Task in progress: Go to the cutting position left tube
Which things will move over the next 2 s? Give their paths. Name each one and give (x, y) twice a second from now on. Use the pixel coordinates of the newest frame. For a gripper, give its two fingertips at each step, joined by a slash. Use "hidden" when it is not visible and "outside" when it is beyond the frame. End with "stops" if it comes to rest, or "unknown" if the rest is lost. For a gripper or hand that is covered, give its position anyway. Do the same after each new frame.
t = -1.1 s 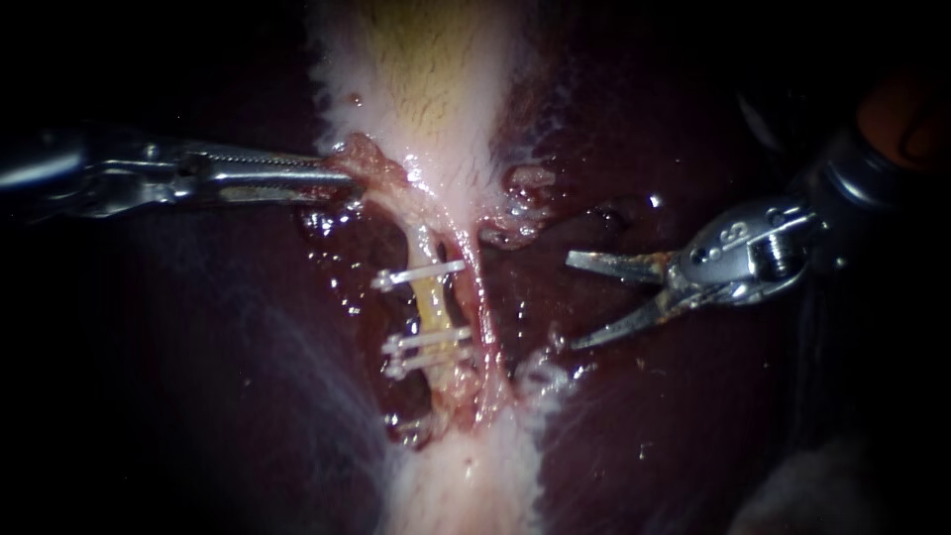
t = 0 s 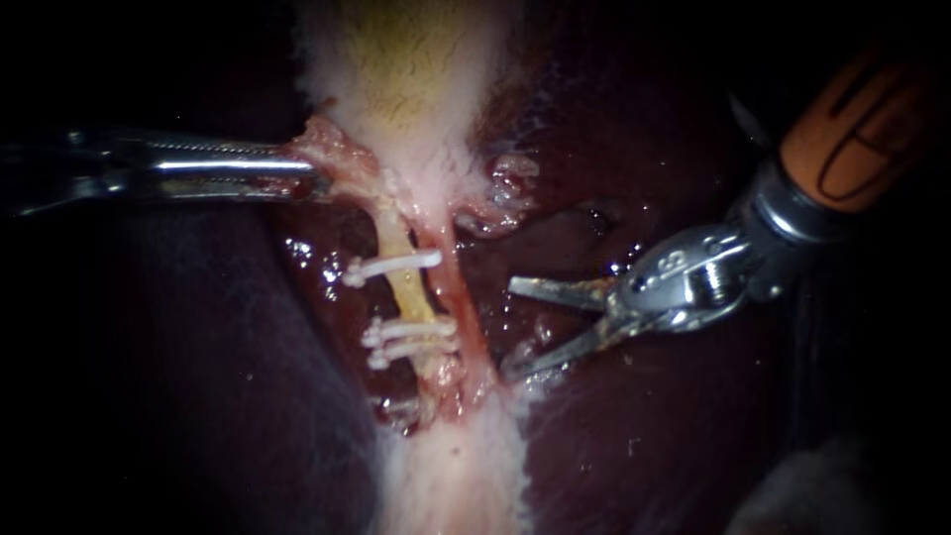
yellow tube with white clips: (410, 294) (413, 296) (413, 297) (410, 300) (389, 306)
left gripper: (321, 172)/(316, 189) (328, 178)/(324, 195) (333, 184)/(328, 201) stops
right gripper: (510, 284)/(507, 377) (444, 291)/(444, 373) (403, 284)/(397, 360) (379, 287)/(373, 354) (330, 299)/(340, 373)

